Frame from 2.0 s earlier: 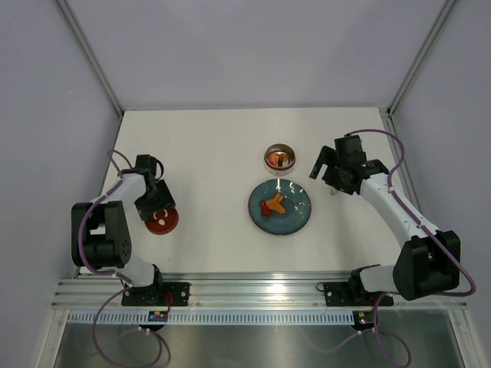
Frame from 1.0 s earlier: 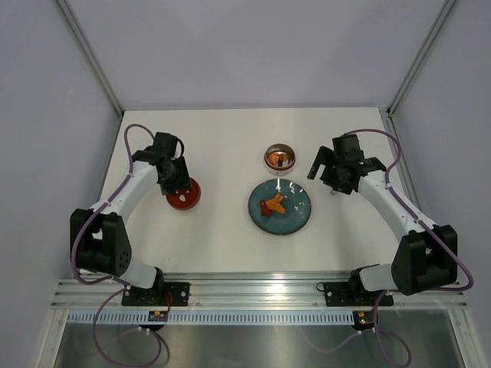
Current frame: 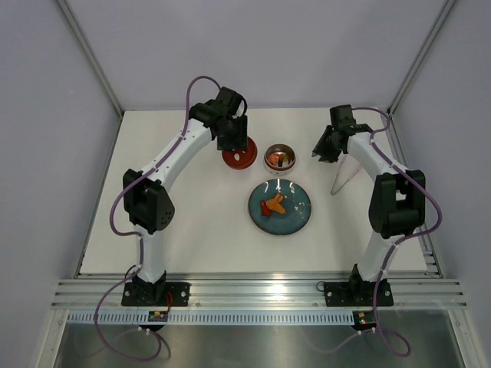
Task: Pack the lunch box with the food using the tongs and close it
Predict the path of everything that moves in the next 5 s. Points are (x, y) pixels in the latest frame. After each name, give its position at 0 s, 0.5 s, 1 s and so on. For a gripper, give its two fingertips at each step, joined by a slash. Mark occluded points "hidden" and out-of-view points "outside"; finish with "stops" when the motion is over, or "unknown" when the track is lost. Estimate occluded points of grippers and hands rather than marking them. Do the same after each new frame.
red round lid: (239, 153) (240, 153) (239, 156) (236, 164) (240, 162) (238, 165) (234, 171) (238, 167) (239, 173) stops
round steel lunch box with food: (280, 159) (280, 159) (269, 166) (259, 169) (259, 169) (242, 175) stops
robot's left gripper: (233, 150)/(245, 149) (234, 151)/(246, 150) (233, 154)/(245, 153) (230, 162)/(242, 162) (235, 159)/(247, 159) (232, 161)/(244, 162) (227, 170)/(239, 171) (233, 161)/(245, 163) (234, 169)/(245, 171) stops
robot's right gripper: (313, 155)/(320, 160) (305, 148)/(305, 148) (281, 155)/(281, 155) (273, 160)/(273, 160) (281, 162)/(281, 162) (258, 169)/(258, 169) (287, 161)/(287, 161) (293, 164)/(293, 164) stops

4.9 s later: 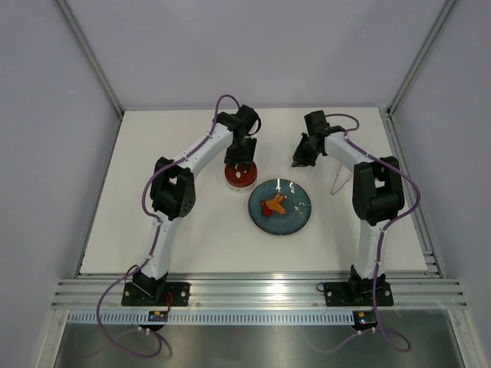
robot's left gripper: (236, 169)/(247, 171) (233, 167)/(249, 169) (243, 157)/(243, 157) (246, 165)/(246, 165) (241, 160)/(241, 160) (229, 160)/(229, 160) (234, 160)/(234, 160) (234, 167)/(234, 167) (232, 161)/(232, 161) (231, 175)/(232, 175) (229, 164)/(229, 164)
robot's right gripper: (293, 165)/(293, 165) (294, 163)/(294, 163) (295, 162)/(295, 162) (295, 163)/(295, 163) (267, 150)/(267, 150) (254, 161)/(254, 161) (253, 160)/(253, 160) (252, 169)/(252, 169) (250, 162)/(250, 162) (249, 175)/(249, 175) (247, 162)/(247, 162)

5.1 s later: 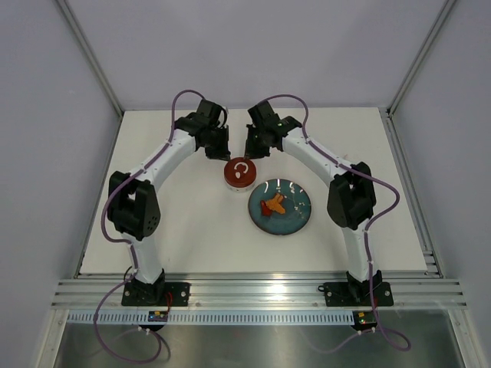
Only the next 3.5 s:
robot's left gripper: (229, 159)/(229, 159) (230, 175)/(230, 175) (227, 168)/(227, 168) (227, 173)/(227, 173) (226, 178)/(226, 178) (224, 164)/(225, 164) (220, 165)/(220, 165) (211, 163)/(211, 163)
robot's right gripper: (246, 158)/(246, 158) (248, 172)/(248, 172) (248, 166)/(248, 166) (248, 165)/(248, 165) (249, 174)/(249, 174) (245, 164)/(245, 164) (246, 173)/(246, 173) (272, 133)/(300, 138)

